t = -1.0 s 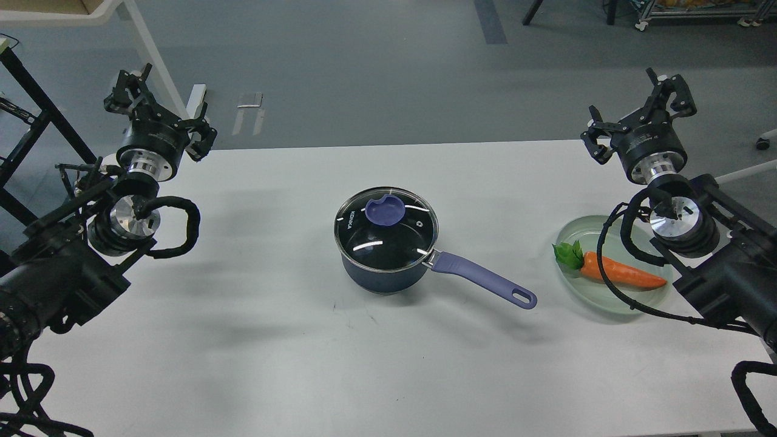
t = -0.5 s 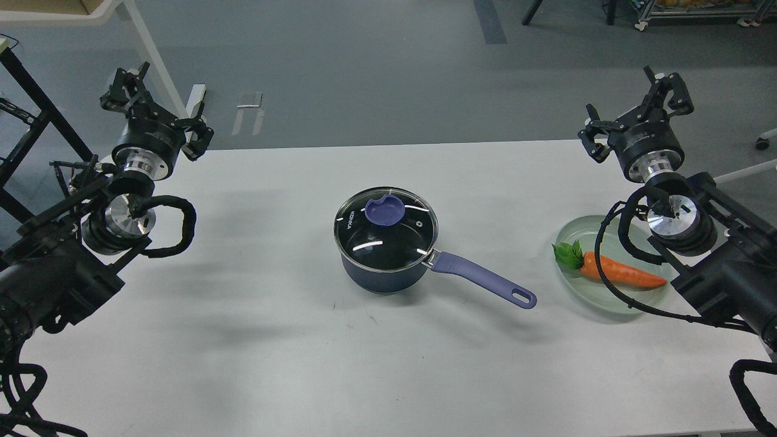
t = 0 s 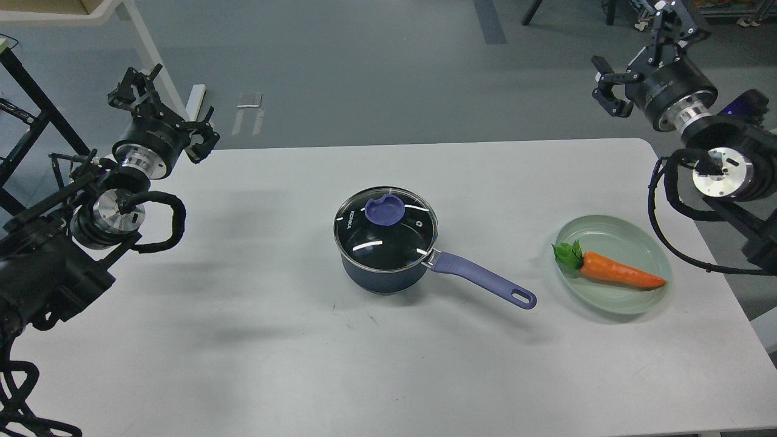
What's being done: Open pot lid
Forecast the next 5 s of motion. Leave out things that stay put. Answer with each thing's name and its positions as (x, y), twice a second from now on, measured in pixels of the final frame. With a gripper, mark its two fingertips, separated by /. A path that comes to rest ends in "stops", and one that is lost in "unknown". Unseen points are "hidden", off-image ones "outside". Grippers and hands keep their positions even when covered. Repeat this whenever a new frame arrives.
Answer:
glass lid with purple knob: (386, 228) (386, 228) (386, 228) (385, 228) (383, 226) (381, 225) (378, 227) (377, 228) (375, 229) (338, 226) (273, 219)
blue saucepan with purple handle: (402, 245) (402, 245) (402, 245) (401, 245) (399, 244) (397, 243) (393, 244) (391, 245) stops
robot's left gripper: (156, 67)/(204, 106) (165, 81)/(210, 120) (156, 76)/(199, 119) (160, 67)/(200, 112) (218, 44)/(243, 95) (374, 91)/(350, 114) (427, 210)/(395, 176) (405, 230)/(376, 194) (396, 220)/(380, 201) (395, 212)/(379, 195) (312, 151)/(294, 137)
robot's right gripper: outside/(593, 50) (451, 63)/(480, 95) (434, 276)/(465, 240) (467, 295)/(486, 268) (471, 289)/(480, 278) (468, 286)/(474, 278) (459, 284)/(466, 276) stops

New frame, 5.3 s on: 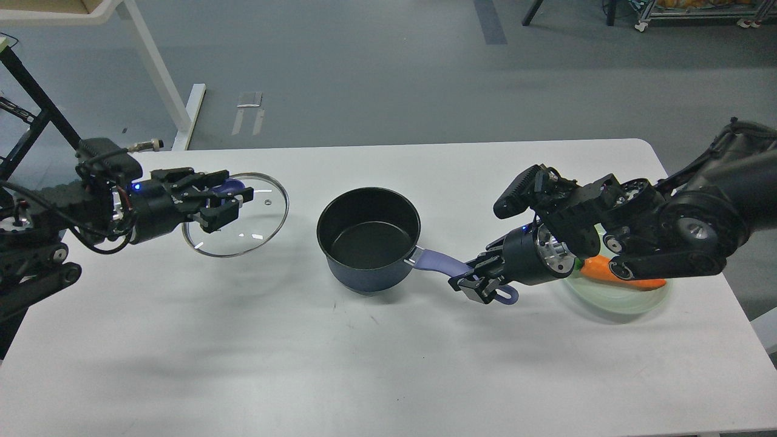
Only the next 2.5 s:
glass lid with purple knob: (236, 215) (204, 244) (199, 252) stops
robot's left gripper: (250, 189)/(232, 177) (208, 230)/(189, 219) (212, 232)/(179, 214) (186, 135)/(149, 143) (139, 44)/(145, 90) (177, 68)/(210, 112)
robot's right gripper: (454, 282)/(460, 274) (450, 281)/(457, 273) (450, 282)/(457, 273) (440, 286)/(465, 256) (466, 131)/(501, 131) (617, 31)/(601, 79)

